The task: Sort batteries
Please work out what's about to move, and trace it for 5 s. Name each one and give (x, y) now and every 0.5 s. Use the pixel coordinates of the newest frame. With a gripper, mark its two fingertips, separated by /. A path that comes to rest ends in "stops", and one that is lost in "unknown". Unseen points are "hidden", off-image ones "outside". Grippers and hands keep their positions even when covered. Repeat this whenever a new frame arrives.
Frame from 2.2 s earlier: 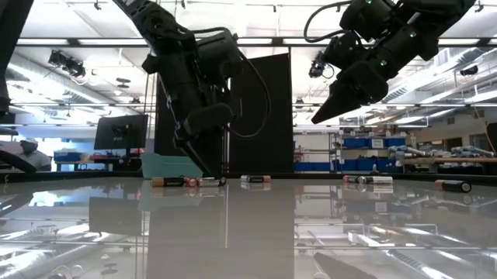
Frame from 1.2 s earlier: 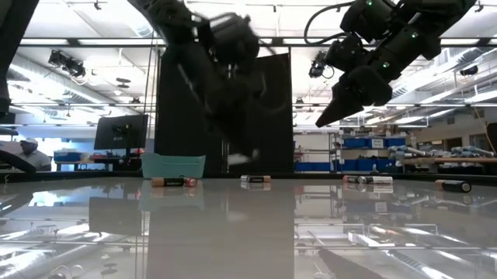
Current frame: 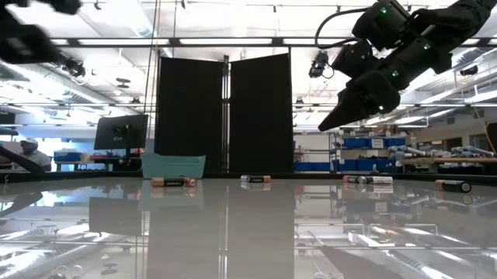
robot's left gripper: outside outside outside outside outside outside (49, 81)/(45, 73) (153, 109)/(153, 108) (172, 164)/(177, 163) (175, 177)/(185, 176) (179, 178)/(189, 176)

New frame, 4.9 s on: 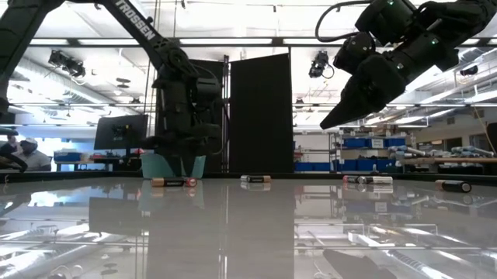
black and copper battery: (183, 179) (183, 179) (188, 176) (196, 144) (185, 155) (178, 161) hidden hidden hidden hidden hidden
robot's left gripper: (178, 178)/(188, 177) (175, 187)/(184, 186) (185, 177)/(188, 177) (193, 145)/(194, 146) (181, 151)/(183, 151) (177, 167)/(178, 167) (177, 175)/(178, 176) (184, 166)/(187, 168) (199, 156)/(202, 157) (190, 119)/(193, 119) (194, 80)/(196, 77)
robot's right gripper: (322, 127)/(322, 127) (322, 126)/(322, 127) (322, 127)/(322, 127) (323, 128)/(323, 128) (324, 127)/(324, 128) (321, 123)/(320, 123) (321, 123)/(320, 124) (320, 122)/(320, 123) (319, 121)/(319, 123) (310, 107)/(310, 110) (296, 96)/(296, 98)

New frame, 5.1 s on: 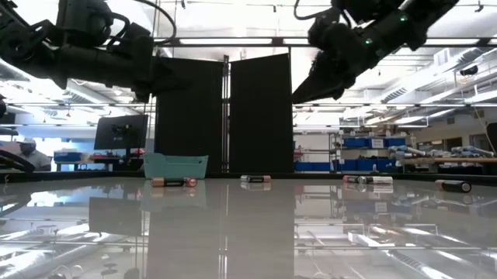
red-tipped battery: (189, 182) (189, 182) (189, 182) (191, 182) (197, 182) (213, 180) hidden hidden hidden hidden hidden
robot's left gripper: (191, 84)/(193, 81) (193, 69)/(195, 66) (192, 75)/(193, 73) (192, 77)/(193, 75) (192, 77)/(193, 75) stops
robot's right gripper: (293, 99)/(293, 102) (232, 119)/(238, 126) (187, 151)/(203, 155) (189, 177)/(206, 177) (193, 183)/(207, 183) (206, 183)/(210, 182) (279, 104)/(281, 106) outside outside outside outside

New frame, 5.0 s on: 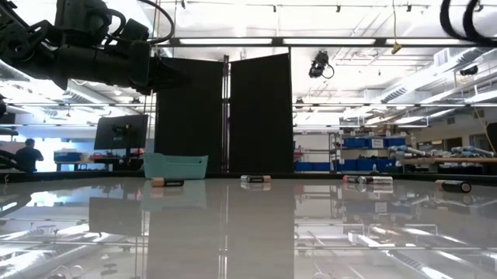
silver battery: (379, 181) (379, 181) (379, 181) (379, 181) (379, 181) (360, 168) (299, 120) (240, 66) (238, 60) (238, 58) (238, 54)
robot's left gripper: (192, 81)/(193, 79) (192, 80)/(193, 78) (192, 79)/(193, 78) (192, 80)/(193, 78) (192, 80)/(193, 78) (192, 79)/(193, 78) (194, 67)/(193, 64) (192, 50)/(189, 45) (233, 52)/(228, 43) (250, 49)/(245, 37) (248, 43)/(246, 40)
robot's right gripper: outside outside (381, 144)/(378, 145) (387, 172)/(383, 170) (383, 182)/(380, 180) (382, 181)/(380, 181) (281, 116)/(281, 118) (237, 63)/(238, 67) (237, 60)/(238, 63) (237, 58)/(238, 60) (236, 56)/(238, 59)

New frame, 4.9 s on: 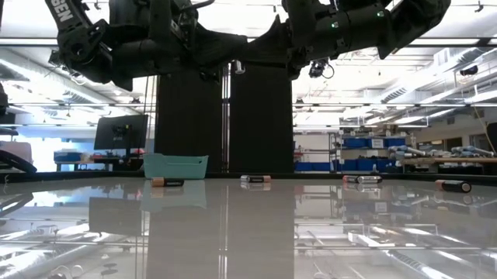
silver battery: (238, 57) (235, 43) (207, 45) (101, 55) hidden hidden hidden hidden hidden hidden hidden
robot's left gripper: (248, 43)/(246, 40) (242, 27)/(240, 24) (221, 36)/(219, 33) (114, 62)/(113, 57) outside outside outside outside outside (89, 89)/(88, 88) (195, 53)/(195, 53)
robot's right gripper: (237, 56)/(238, 59) (241, 58)/(245, 66) (267, 96)/(269, 98) (265, 102)/(265, 102) (264, 102)/(264, 102) (265, 101)/(265, 101) (265, 102)/(265, 102) (265, 102)/(265, 102) (267, 102)/(268, 103) (353, 121)/(354, 122) (440, 149)/(443, 149)

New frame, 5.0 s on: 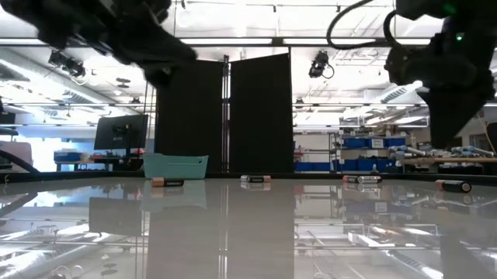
black and copper battery: (453, 186) (453, 186) (411, 150) (355, 101) (299, 52) (281, 12) (281, 6) (283, 5) (277, 10) (244, 46) (183, 123)
robot's left gripper: (192, 55)/(192, 55) (201, 62)/(201, 62) (200, 66)/(200, 65) (225, 39)/(225, 39) (256, 39)/(255, 37) (273, 28)/(272, 15) (294, 20)/(293, 4) (293, 4)/outside (290, 7)/(290, 2) (255, 55)/(255, 53) (181, 132)/(182, 132)
robot's right gripper: (438, 147)/(441, 147) (440, 172)/(451, 169) (442, 196)/(450, 193) (396, 172)/(398, 170) (286, 54)/(288, 56) outside/(275, 2) outside outside outside outside (305, 44)/(306, 45)

